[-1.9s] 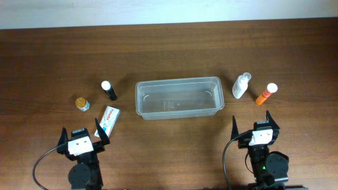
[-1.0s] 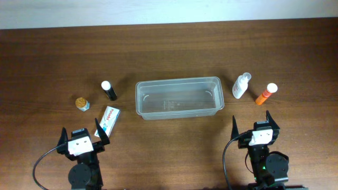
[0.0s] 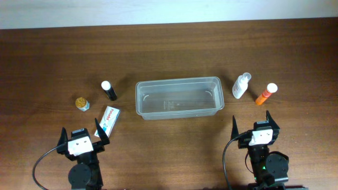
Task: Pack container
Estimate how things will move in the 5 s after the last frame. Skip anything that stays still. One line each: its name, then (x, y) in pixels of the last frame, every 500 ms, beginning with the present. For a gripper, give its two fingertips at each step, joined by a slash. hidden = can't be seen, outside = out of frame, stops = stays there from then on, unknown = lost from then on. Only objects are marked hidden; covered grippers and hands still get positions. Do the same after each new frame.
white spray bottle: (241, 86) (241, 86) (241, 86) (241, 86) (241, 86) (241, 86) (241, 86) (241, 86) (240, 87) (243, 74) (224, 80)
robot's left gripper: (65, 128)/(95, 120) (65, 128)/(95, 120) (64, 126)/(93, 116) (63, 106)/(95, 100) (73, 102)/(103, 98) (78, 103)/(107, 100) stops
robot's right gripper: (235, 117)/(263, 113) (235, 117)/(263, 113) (238, 115)/(267, 111) (242, 91)/(273, 88) (229, 71)/(257, 68) (230, 78)/(255, 78) (232, 83)/(246, 83) (235, 83)/(244, 83) (237, 83)/(243, 83) (243, 71)/(248, 71) (214, 80)/(218, 79)

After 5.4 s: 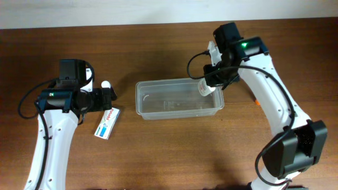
orange tube with white cap: (266, 94) hidden hidden (266, 94) (266, 94) (267, 94) (267, 95) (265, 98) (243, 95) (226, 95) (220, 99)
robot's right gripper: (208, 83)/(212, 83) (210, 90)/(215, 89) (207, 91)/(220, 89) (237, 57)/(267, 60) (261, 83)/(287, 93) (259, 91)/(274, 97) (265, 93)/(269, 94) (263, 95)/(267, 96) (243, 92)/(247, 92) (226, 95)/(230, 95) (221, 98)/(224, 98)

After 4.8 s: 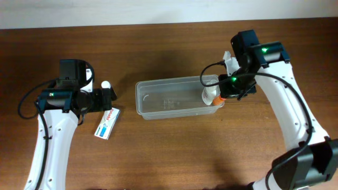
dark bottle with white cap: (109, 91) (109, 91) (109, 91) (109, 91) (109, 91) (109, 91) (116, 86) (136, 72) (176, 88) (196, 99) (198, 101)
robot's left gripper: (78, 104)/(107, 101) (78, 104)/(107, 101) (78, 104)/(107, 101) (78, 104)/(107, 101) (75, 88)/(102, 85) (96, 87)/(116, 83) (107, 88)/(111, 87) (120, 59)/(126, 59) (187, 83)/(193, 85) (196, 92)/(201, 93) (189, 94)/(204, 97)
robot's right gripper: (222, 96)/(226, 96) (219, 100)/(224, 100) (216, 101)/(228, 100) (221, 84)/(239, 80) (251, 99)/(273, 106) (246, 110)/(268, 117) stops

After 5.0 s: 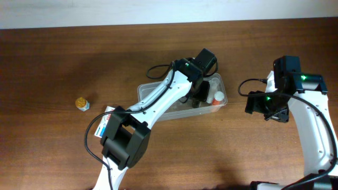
white Panadol box: (107, 122) (107, 122) (107, 122) (107, 122) (111, 113) (115, 100) (120, 87) (151, 90) (162, 101) (169, 108) (169, 108)
robot's left gripper: (190, 93)/(205, 96) (131, 61)/(158, 60) (84, 87)/(110, 79) (99, 121)/(124, 118) (100, 127)/(121, 126) (107, 128)/(116, 127) (115, 92)/(123, 93) (164, 88)/(169, 97) (168, 97)/(171, 106) (164, 90)/(173, 112) (94, 73)/(123, 77)

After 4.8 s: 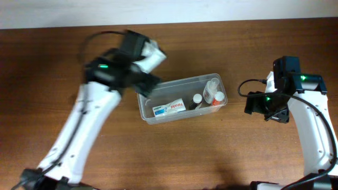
small jar with gold lid: hidden (82, 104) (82, 104) (82, 104) (80, 98) hidden hidden hidden (195, 92) stops
robot's left gripper: (131, 65)/(154, 83) (67, 93)/(94, 86) (77, 115)/(98, 108) (82, 112)/(91, 109) (81, 97)/(91, 94) (150, 80)/(159, 85) (176, 95)/(183, 101) (176, 94)/(186, 104) (153, 65)/(172, 77) (88, 59)/(117, 51) (78, 70)/(108, 62)
robot's right gripper: (246, 111)/(269, 117) (245, 111)/(268, 117) (245, 111)/(268, 117) (245, 111)/(268, 117) (245, 111)/(268, 117) (245, 110)/(268, 116) (245, 110)/(268, 117) (245, 111)/(268, 117) (245, 106)/(268, 112) (246, 75)/(273, 77) (254, 85)/(283, 87)

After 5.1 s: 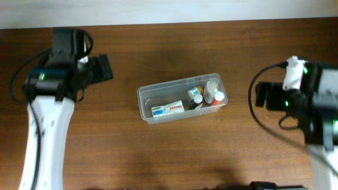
robot's left gripper: (75, 74)/(106, 67) (77, 123)/(106, 116) (78, 127)/(108, 120) (78, 127)/(108, 120) (78, 127)/(107, 120) (78, 127)/(107, 120) (78, 127)/(107, 120) (77, 128)/(107, 121) (71, 146)/(101, 137) (80, 124)/(108, 119) (83, 123)/(112, 120)
robot's right gripper: (257, 88)/(288, 90) (251, 131)/(282, 131) (251, 131)/(282, 132) (252, 132)/(283, 132) (246, 111)/(275, 110) (239, 116)/(267, 113) stops

